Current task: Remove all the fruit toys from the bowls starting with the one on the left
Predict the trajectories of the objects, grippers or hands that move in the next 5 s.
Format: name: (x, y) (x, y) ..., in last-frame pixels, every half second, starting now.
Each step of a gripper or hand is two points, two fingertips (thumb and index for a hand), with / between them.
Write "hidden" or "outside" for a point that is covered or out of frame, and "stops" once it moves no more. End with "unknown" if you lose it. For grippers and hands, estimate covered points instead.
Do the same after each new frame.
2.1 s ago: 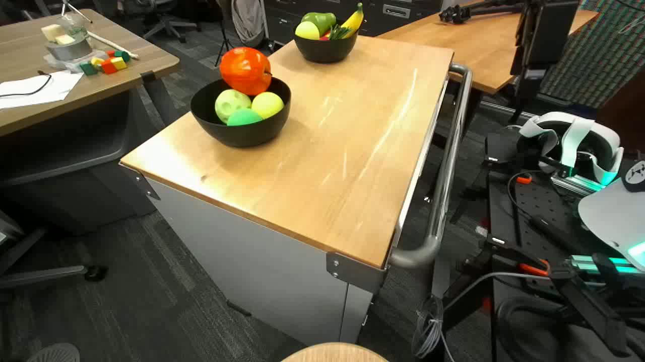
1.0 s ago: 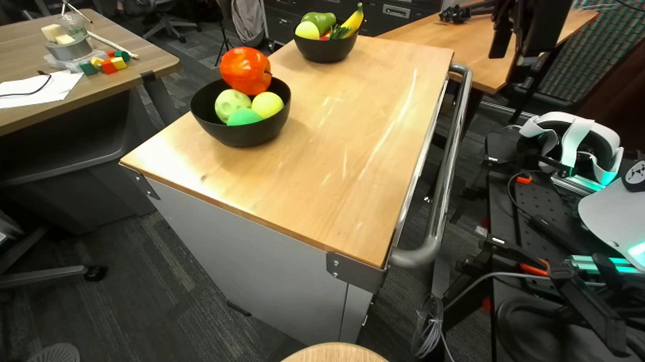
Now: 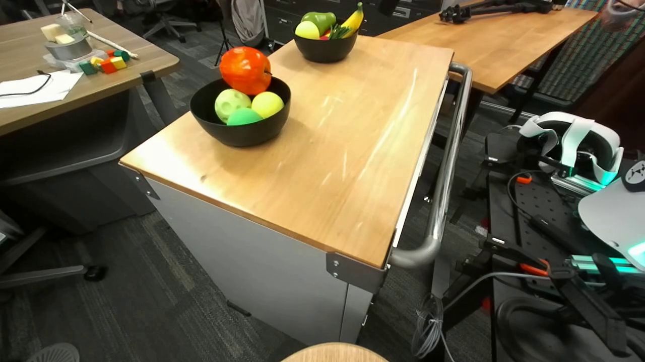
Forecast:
red toy apple: (246, 70) (246, 70) (246, 70) (246, 70) (246, 70) (242, 70) (230, 70) (223, 71) stops
pale green toy guava: (233, 107) (233, 107) (233, 107) (233, 107) (233, 107) (229, 107) (219, 109) (213, 111) stops
yellow toy lemon: (267, 107) (267, 107) (267, 107) (267, 107) (267, 107) (265, 106) (258, 104) stops
human hand: (617, 10)/(607, 25) outside outside outside (594, 52)/(582, 60) outside outside (639, 20)/(627, 33) outside (621, 26)/(607, 41) (618, 37)/(603, 54)
gripper: outside/(383, 17) (382, 19)/(375, 40) (384, 13)/(382, 31) (369, 10)/(366, 28) outside/(288, 16) (283, 12)/(265, 32) (279, 38)/(260, 59) (269, 54)/(250, 75) (251, 39)/(227, 54) (247, 34)/(219, 49) (245, 46)/(219, 63)

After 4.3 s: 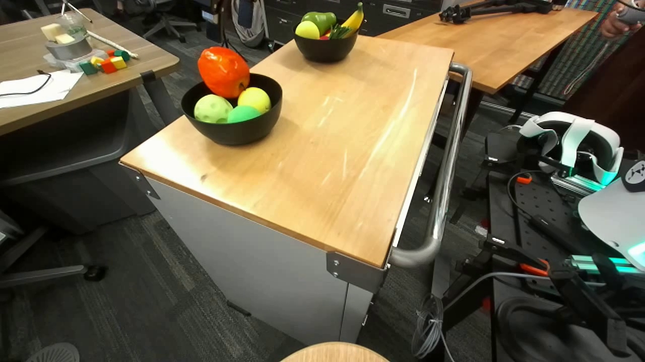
black bowl: (232, 109) (232, 109) (232, 109) (234, 107) (237, 104) (241, 102) stops
red toy apple: (224, 72) (224, 72) (224, 72) (227, 71) (233, 68) (262, 74) (310, 95) (365, 155) (353, 135) (344, 135) (338, 135)
pale green toy guava: (213, 112) (213, 112) (213, 112) (215, 109) (219, 105) (226, 101) (233, 97) stops
yellow toy lemon: (254, 103) (254, 103) (254, 103) (257, 101) (263, 99) (266, 98) stops
human hand: (623, 21)/(609, 35) (619, 32)/(604, 48) (616, 43)/(600, 60) outside outside outside outside outside outside outside outside
gripper: (244, 28)/(217, 42) (247, 40)/(221, 56) (244, 54)/(220, 72) (248, 63)/(230, 80) (249, 62)/(232, 79) (269, 53)/(259, 75) (328, 89)/(329, 119) (380, 148)/(387, 186) (372, 126)/(364, 159) (360, 132)/(345, 159) (386, 128)/(367, 162)

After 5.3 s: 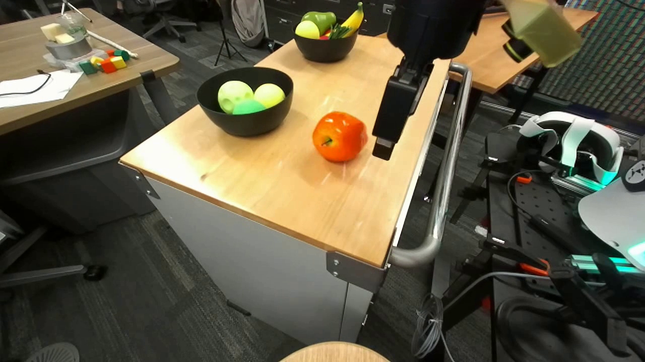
red toy apple: (340, 137) (347, 133) (352, 131) stops
human hand: outside outside outside outside outside outside outside outside (593, 46)/(574, 56) (609, 68)/(592, 79) (610, 82)/(592, 93)
gripper: (398, 120)/(382, 156) (399, 121)/(383, 157) (399, 121)/(383, 157) (399, 121)/(383, 157) (399, 121)/(383, 157) (399, 119)/(385, 156) (379, 4)/(375, 18) outside outside (262, 7)/(229, 19) (264, 46)/(235, 61)

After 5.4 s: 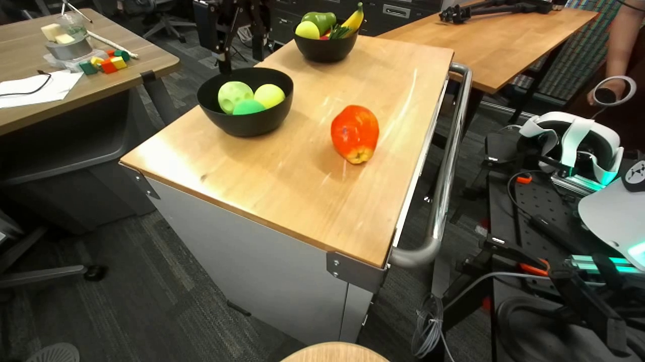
pale green toy guava: (236, 98) (238, 96) (242, 92) (234, 69) (215, 1) hidden (336, 19) (340, 39) (344, 59) (347, 74) (346, 74)
green toy lime: (249, 113) (249, 111) (249, 108) (244, 106) (236, 103) (241, 107) stops
human hand: (609, 93)/(592, 103) (620, 98)/(602, 107) (631, 86)/(614, 95) (638, 60)/(624, 71) outside outside (643, 62)/(632, 71) outside outside outside outside
gripper: (258, 60)/(228, 74) (254, 79)/(229, 92) (253, 85)/(236, 96) (243, 83)/(233, 90) outside outside (338, 19)/(334, 20) (330, 70)/(327, 72) (339, 58)/(327, 70) (316, 9)/(289, 21) (277, 37)/(254, 46)

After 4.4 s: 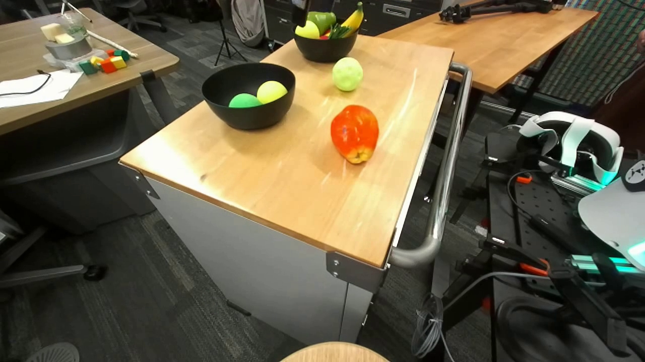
yellow toy lemon: (272, 96) (272, 96) (272, 96) (273, 96) (273, 96) (265, 91) (254, 63) (289, 25) (359, 45) (374, 72) (376, 88)
human hand: outside outside (626, 80)/(608, 89) (629, 89)/(611, 98) (631, 93)/(612, 102) (634, 67)/(618, 78) (643, 24)/(635, 38) outside outside outside outside
gripper: (324, 12)/(300, 27) (285, 29)/(258, 39) (264, 49)/(236, 60) (271, 77)/(250, 88) (275, 92)/(255, 103) (267, 93)/(254, 99) (239, 59)/(223, 62) (286, 17)/(270, 20) (358, 43)/(348, 49) (363, 71)/(354, 78) (363, 66)/(348, 79)

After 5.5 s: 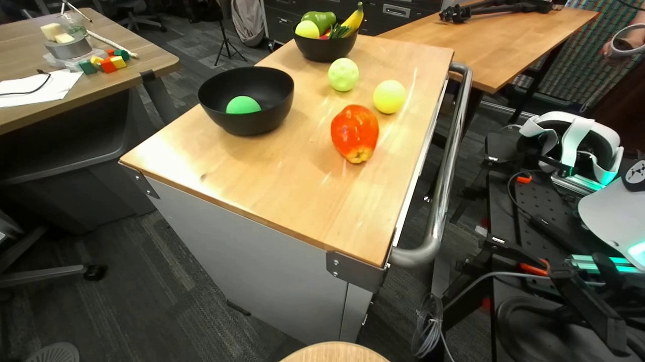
green toy lime: (243, 110) (243, 110) (243, 110) (243, 110) (243, 110) (247, 110) (251, 106) (252, 75) (252, 52) hidden (363, 11)
human hand: (625, 43)/(606, 53) (603, 75)/(585, 85) (607, 90)/(588, 100) (622, 93)/(603, 102) (632, 96)/(614, 105) (635, 97)/(617, 105) (637, 98)/(620, 106) outside outside outside outside
gripper: outside (253, 27)/(223, 28) (240, 70)/(211, 74) (243, 94)/(217, 98) (247, 105)/(223, 110) (260, 109)/(223, 118) (267, 113)/(236, 123) (259, 111)/(240, 117) (265, 37)/(242, 38) outside (362, 31)/(349, 34)

